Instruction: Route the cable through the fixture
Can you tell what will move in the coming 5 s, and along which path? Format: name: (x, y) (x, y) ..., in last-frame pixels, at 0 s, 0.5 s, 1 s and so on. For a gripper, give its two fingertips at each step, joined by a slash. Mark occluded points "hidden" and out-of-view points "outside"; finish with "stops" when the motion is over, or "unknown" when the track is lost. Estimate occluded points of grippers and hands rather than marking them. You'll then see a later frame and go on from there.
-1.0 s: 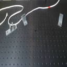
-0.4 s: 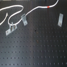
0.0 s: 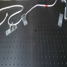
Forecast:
white cable with red band: (26, 14) (26, 13) (26, 13) (27, 12) (27, 12) stops
robot gripper: (62, 1)/(65, 2) (60, 3)/(62, 4) (57, 5)/(60, 6) (56, 7)/(59, 8) (55, 9)/(58, 10) (53, 10)/(55, 11) (52, 11)/(55, 12) (53, 12)/(55, 13) (54, 13)/(57, 14) (56, 14)/(58, 15) (57, 15)/(60, 16)

